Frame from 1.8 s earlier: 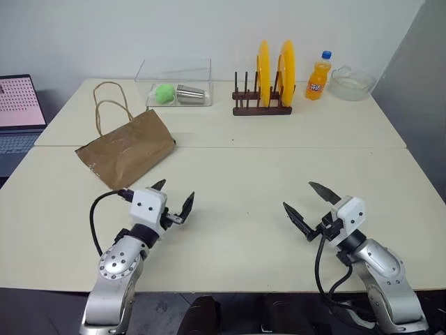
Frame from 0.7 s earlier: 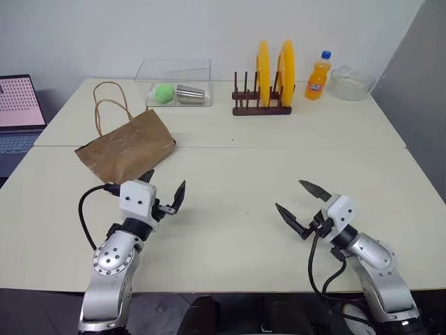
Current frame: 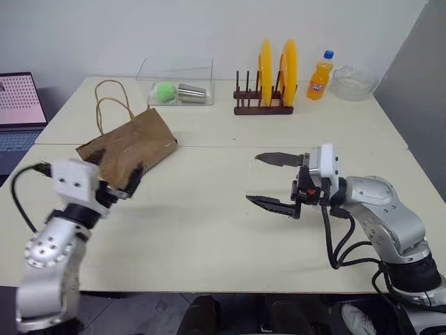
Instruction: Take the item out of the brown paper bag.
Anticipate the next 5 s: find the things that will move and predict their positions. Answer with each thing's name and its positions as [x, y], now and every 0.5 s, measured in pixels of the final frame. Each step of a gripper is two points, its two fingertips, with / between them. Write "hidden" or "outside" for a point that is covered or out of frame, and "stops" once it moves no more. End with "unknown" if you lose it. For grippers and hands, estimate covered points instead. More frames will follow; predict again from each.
brown paper bag: [127, 144] [127, 144] [124, 144] [123, 143] [134, 131] [176, 121] [215, 123] [228, 126] [236, 125] [233, 128] [227, 135]
left gripper: [105, 149]/[143, 163] [75, 113]/[106, 126] [85, 102]/[114, 113] [99, 99]/[110, 105] [127, 76]/[129, 80] [180, 59]/[182, 62] [226, 59]/[227, 63] [248, 61]/[249, 65] [257, 60]/[259, 63] [252, 68]/[254, 71] [243, 87]/[244, 89]
right gripper: [255, 158]/[245, 196] [245, 156]/[236, 197] [246, 158]/[237, 198] [248, 160]/[238, 201] [256, 162]/[245, 202] [276, 166]/[260, 201] [289, 172]/[269, 204] [294, 177]/[272, 207] [297, 179]/[274, 208] [295, 179]/[273, 209] [293, 175]/[271, 205]

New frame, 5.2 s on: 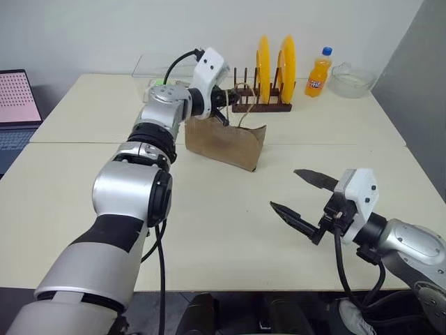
brown paper bag: [226, 138] [224, 138] [223, 138] [223, 138] [220, 137] [215, 137] [219, 137] [214, 140] [211, 144] [212, 141] [214, 137]
left gripper: [238, 94]/[240, 97] [233, 96]/[234, 98] [229, 98]/[230, 100] [212, 95]/[226, 116] [191, 121]/[205, 142] [163, 170]/[185, 187] [164, 174]/[190, 192] [172, 188]/[195, 208] [168, 203]/[190, 223] [162, 198]/[186, 216] [156, 192]/[181, 209]
right gripper: [293, 171]/[270, 202] [296, 163]/[271, 191] [294, 159]/[269, 187] [290, 159]/[266, 188] [280, 153]/[259, 185] [263, 112]/[255, 130] [244, 105]/[245, 117] [237, 127]/[233, 137] [230, 142]/[226, 151] [237, 130]/[233, 140] [243, 118]/[239, 129]

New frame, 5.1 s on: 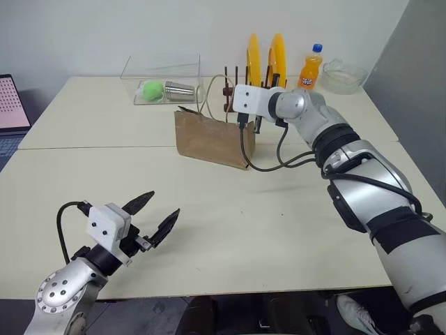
brown paper bag: [215, 137] [210, 144] [201, 169] [208, 174] [207, 174] [207, 174] [207, 173] [210, 166] [213, 159] stops
left gripper: [155, 191]/[180, 208] [159, 191]/[185, 210] [169, 199]/[193, 223] [165, 159]/[190, 193] [175, 171]/[186, 204] [186, 184]/[182, 215] [195, 187]/[183, 216] [209, 168]/[202, 187] [223, 148]/[220, 158] [233, 138]/[232, 142] [234, 141]/[233, 145]
right gripper: [244, 115]/[240, 127] [235, 133]/[232, 140] [220, 156]/[217, 161] [222, 154]/[223, 167] [231, 171]/[230, 195] [239, 189]/[237, 222] [243, 199]/[240, 239] [239, 198]/[237, 239] [234, 198]/[234, 239] [225, 185]/[223, 224] [214, 180]/[212, 211]

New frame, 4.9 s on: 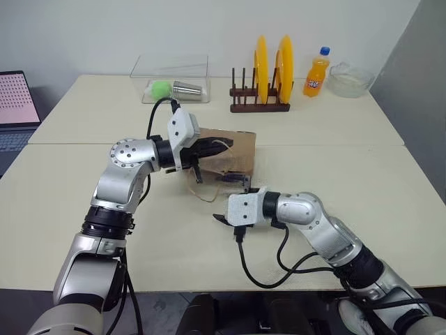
brown paper bag: [216, 158] [215, 159] [217, 161] [225, 156] [211, 168] [213, 165] [212, 165] [212, 166] [213, 167] [214, 166] [211, 164]
cola bottle with red cap: hidden hidden hidden hidden [221, 169] [222, 167] [220, 167] [220, 168] [220, 168] [217, 169] [212, 172]
left gripper: [233, 141]/[233, 144] [235, 142]/[233, 146] [238, 135]/[237, 139] [240, 122]/[240, 126] [236, 107]/[236, 110] [238, 112]/[237, 115] [238, 112]/[237, 114] [233, 108]/[233, 111] [232, 106]/[232, 109] stops
right gripper: [215, 179]/[213, 214] [210, 185]/[211, 199] [210, 195]/[212, 199] [219, 208]/[221, 211] [222, 223]/[224, 226] [229, 216]/[231, 229] [224, 165]/[223, 186] [213, 161]/[210, 182] [224, 160]/[222, 181] [224, 159]/[223, 182] [219, 158]/[219, 186]

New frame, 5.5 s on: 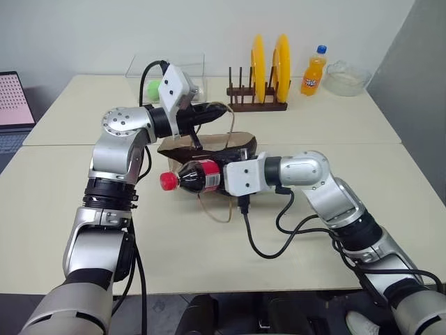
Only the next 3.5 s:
brown paper bag: [209, 161] [210, 160] [209, 159] [210, 160] [210, 156] [210, 142] stops
cola bottle with red cap: [206, 175] [275, 152] [316, 160] [318, 174] [325, 186] [334, 195] [332, 195] [330, 196]
left gripper: [227, 107]/[227, 110] [230, 109]/[229, 112] [231, 111]/[231, 114] [230, 110]/[230, 113] [222, 100]/[225, 108] [204, 74]/[221, 105] [158, 125]/[184, 144] [120, 180]/[155, 185]
right gripper: [213, 158]/[215, 191] [280, 136]/[278, 167] [319, 146]/[318, 173] [320, 153]/[322, 184] [317, 146]/[309, 184] [278, 156]/[254, 186] [302, 164]/[273, 187] [324, 172]/[291, 188]

